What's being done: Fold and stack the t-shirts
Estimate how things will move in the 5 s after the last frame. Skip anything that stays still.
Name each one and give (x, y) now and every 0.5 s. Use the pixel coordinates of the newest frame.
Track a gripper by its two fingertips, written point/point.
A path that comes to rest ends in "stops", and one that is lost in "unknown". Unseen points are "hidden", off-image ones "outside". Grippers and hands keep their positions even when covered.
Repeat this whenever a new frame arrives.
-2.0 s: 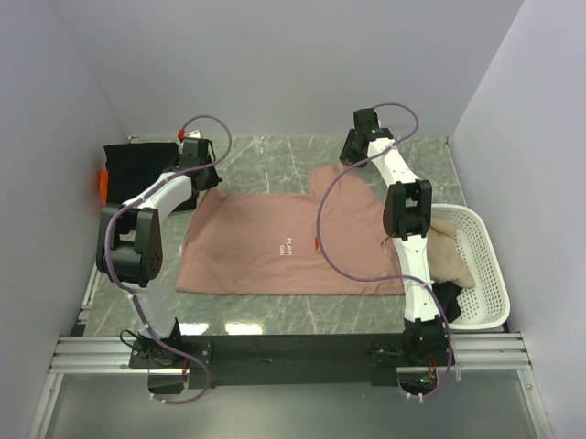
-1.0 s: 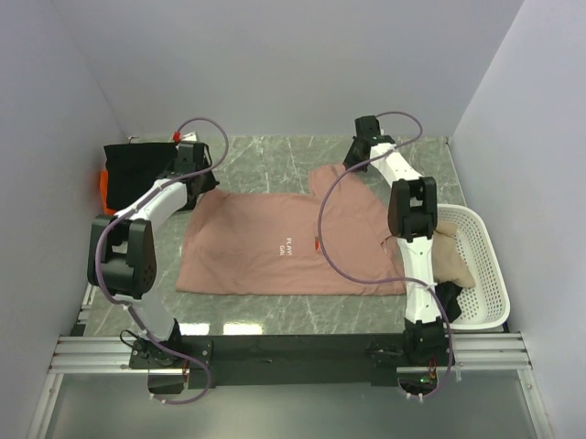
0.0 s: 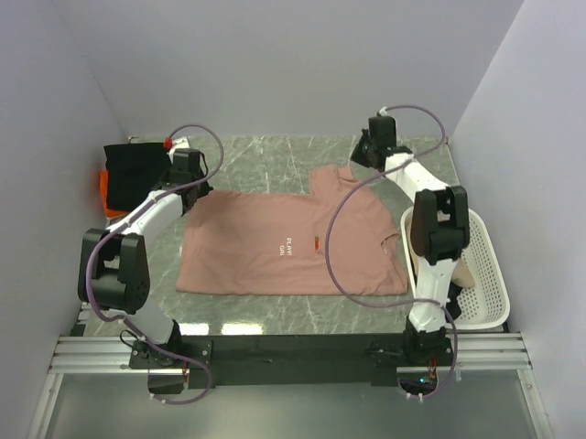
pink t-shirt: (295, 239) (295, 239) (295, 239) (295, 239) (295, 239) (296, 238) (295, 247) (294, 255) (294, 260) stops
robot's left gripper: (202, 187)/(202, 187) (202, 188)/(202, 188) (202, 188)/(202, 188) (202, 188)/(202, 188) (202, 188)/(202, 188) (197, 196)/(197, 196) (182, 209)/(182, 209) (170, 221)/(170, 221) (167, 231)/(167, 231) (168, 231)/(169, 231) (154, 240)/(177, 223)
robot's right gripper: (353, 158)/(353, 158) (354, 171)/(364, 174) (350, 174)/(359, 177) (346, 174)/(350, 175) (347, 178)/(347, 178) (352, 169)/(352, 169) (368, 196)/(368, 196) (382, 224)/(382, 224) (387, 237)/(387, 237) (396, 241)/(396, 241) (391, 242)/(398, 245)

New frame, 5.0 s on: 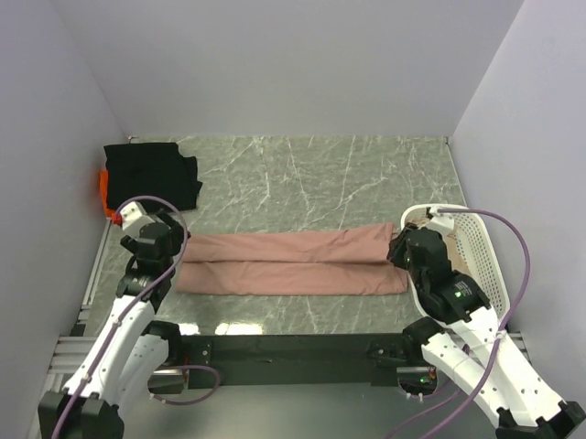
pink t-shirt: (294, 262) (294, 262) (294, 262) (294, 262) (294, 262) (294, 262) (296, 263) (298, 264) (299, 263) (291, 255) (286, 251)
robot's left gripper: (154, 240)/(177, 223) (201, 230)/(225, 220) (272, 216)/(297, 214) (285, 227)/(310, 227) (282, 231)/(307, 231) (282, 231)/(307, 231) (295, 225)/(320, 226) (314, 235)/(339, 239) (314, 244)/(338, 247) (298, 230)/(322, 228) (285, 215)/(311, 214)
robot's right gripper: (391, 242)/(398, 245) (375, 238)/(392, 243) (346, 243)/(362, 245) (344, 244)/(358, 246) (351, 242)/(351, 242) (348, 252)/(348, 252) (337, 284)/(341, 284) (347, 268)/(364, 271) (356, 255)/(372, 261) (344, 219)/(358, 224) (335, 191)/(347, 194)

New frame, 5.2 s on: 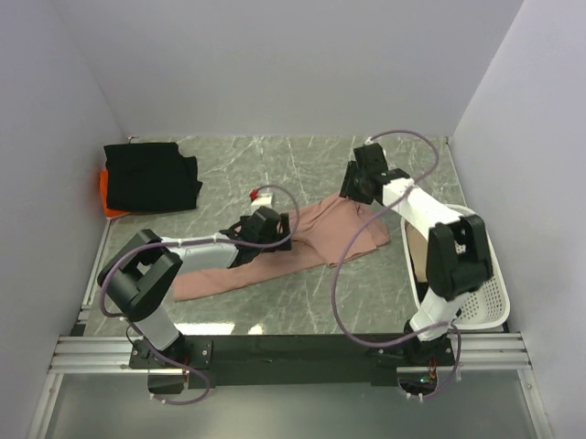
pink t-shirt: (284, 251) (284, 249) (286, 247) (294, 247) (295, 246) (295, 245) (304, 243) (313, 240) stops
robot's left gripper: (263, 240)/(289, 239) (258, 244)/(283, 242) (274, 255)/(298, 252) (294, 259)/(317, 255) (287, 246)/(312, 244) (264, 273)/(290, 273) (281, 277)/(306, 277) (309, 269)/(332, 268) (269, 243)/(294, 241) (235, 243)/(261, 237) (230, 247)/(256, 241)
robot's right gripper: (341, 195)/(353, 199) (335, 229)/(347, 231) (330, 210)/(341, 213) (324, 182)/(334, 184) (332, 170)/(344, 172) (328, 206)/(339, 207) (324, 189)/(335, 191) (325, 173)/(336, 176) (349, 172)/(362, 176) (301, 274)/(312, 272) (282, 314)/(293, 310)

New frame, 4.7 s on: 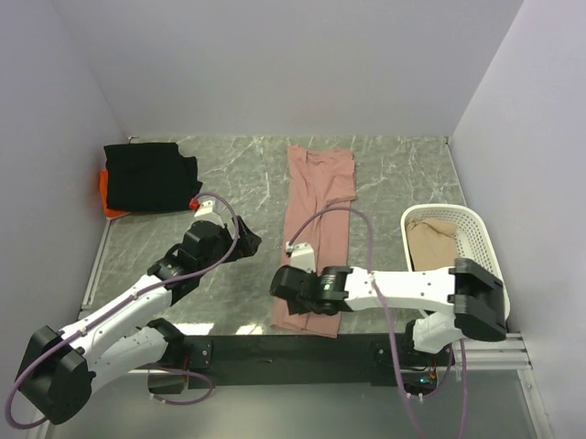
pink t-shirt: (315, 240) (315, 240) (315, 240) (315, 240) (315, 240) (315, 240) (315, 240) (315, 240) (315, 240) (316, 240) (313, 251)
robot's left gripper: (233, 244)/(259, 239) (229, 246)/(255, 241) (227, 244)/(253, 239) (226, 245)/(253, 239) (227, 246)/(253, 241) (233, 271)/(258, 267) (258, 303)/(283, 305) (266, 315)/(286, 316) (271, 324)/(281, 325) (278, 328)/(278, 328) (278, 346)/(278, 346)
robot's right gripper: (292, 303)/(303, 299) (281, 318)/(292, 314) (289, 319)/(293, 318) (311, 322)/(311, 322) (324, 330)/(324, 330) (322, 326)/(338, 329) (330, 328)/(346, 332) (325, 329)/(340, 332) (325, 329)/(341, 332) (334, 332)/(334, 332) (334, 342)/(334, 342)

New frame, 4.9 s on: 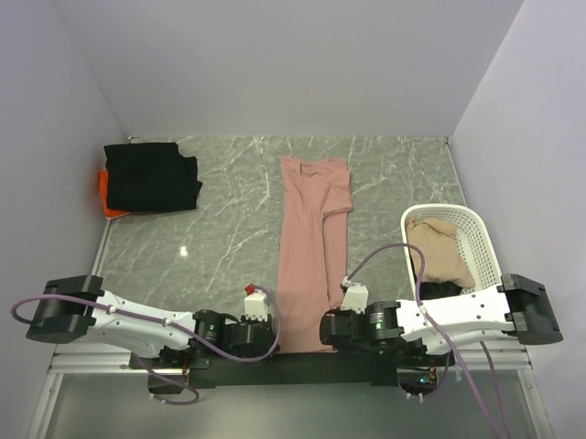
pink t-shirt: (313, 253) (314, 240) (314, 227) (314, 219) (314, 217) (314, 217) (314, 217) (314, 217) (313, 221) stops
robot's left gripper: (278, 346)/(278, 346) (280, 314)/(280, 314) (280, 261)/(280, 261) (283, 229)/(283, 229) (285, 219)/(288, 219) (271, 212)/(294, 211) (297, 251)/(318, 254) (300, 259)/(321, 263) (301, 263)/(323, 267) (286, 252)/(312, 255) (267, 268)/(293, 269)
robot's right gripper: (335, 342)/(335, 342) (336, 312)/(336, 312) (336, 257)/(336, 257) (335, 230)/(335, 230) (338, 224)/(338, 224) (336, 201)/(349, 203) (322, 232)/(331, 233) (312, 235)/(320, 235) (321, 194)/(330, 194) (333, 236)/(347, 237) (333, 264)/(347, 265)

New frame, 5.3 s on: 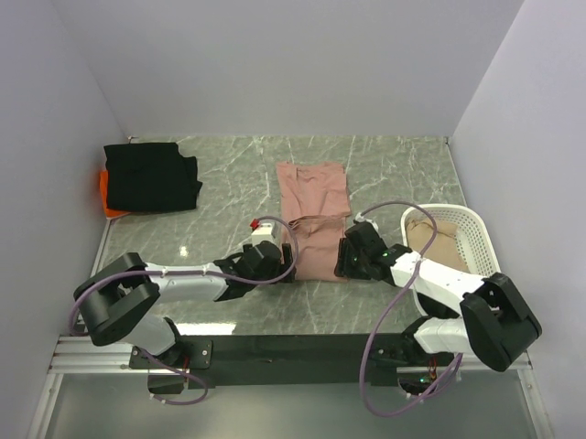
pink t-shirt: (313, 222) (314, 224) (312, 232) (309, 248) (309, 266) (309, 258) (309, 255) (310, 254) (310, 252) stops
robot's left gripper: (269, 269)/(295, 269) (282, 268)/(294, 267) (284, 283)/(284, 283) (277, 293)/(277, 293) (277, 304)/(277, 304) (280, 284)/(280, 284) (278, 257)/(278, 257) (276, 245)/(276, 245) (276, 238)/(276, 238) (271, 229)/(279, 228) (258, 201)/(279, 199)
robot's right gripper: (335, 271)/(349, 273) (331, 272)/(341, 273) (338, 286)/(338, 286) (340, 296)/(340, 296) (344, 298)/(344, 298) (346, 277)/(346, 277) (344, 251)/(344, 251) (338, 239)/(338, 239) (333, 235)/(333, 235) (332, 225)/(333, 225) (334, 196)/(349, 197)

